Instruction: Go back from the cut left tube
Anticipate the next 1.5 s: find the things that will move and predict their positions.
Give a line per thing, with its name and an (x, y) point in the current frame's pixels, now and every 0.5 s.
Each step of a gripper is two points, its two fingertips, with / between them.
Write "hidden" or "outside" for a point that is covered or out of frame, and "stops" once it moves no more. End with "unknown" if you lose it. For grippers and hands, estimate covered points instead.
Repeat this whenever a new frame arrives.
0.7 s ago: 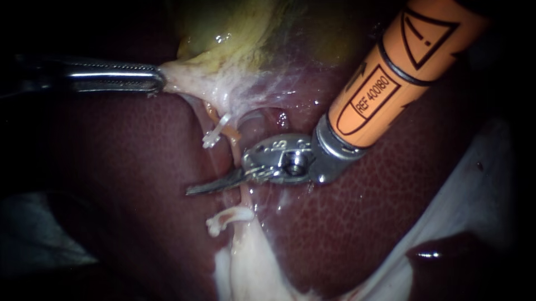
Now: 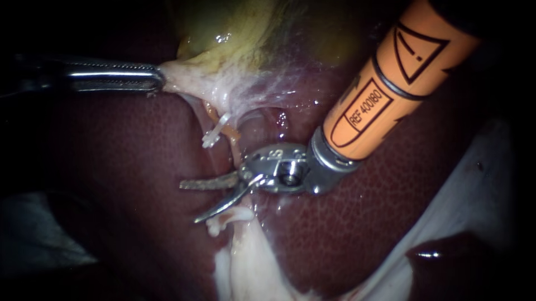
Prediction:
left gripper: (165, 75)/(163, 85) (162, 73)/(161, 83) (172, 77)/(170, 88) (182, 83)/(180, 93)
right gripper: (179, 185)/(194, 222) (287, 164)/(294, 213) (340, 150)/(343, 201) (366, 141)/(369, 192)

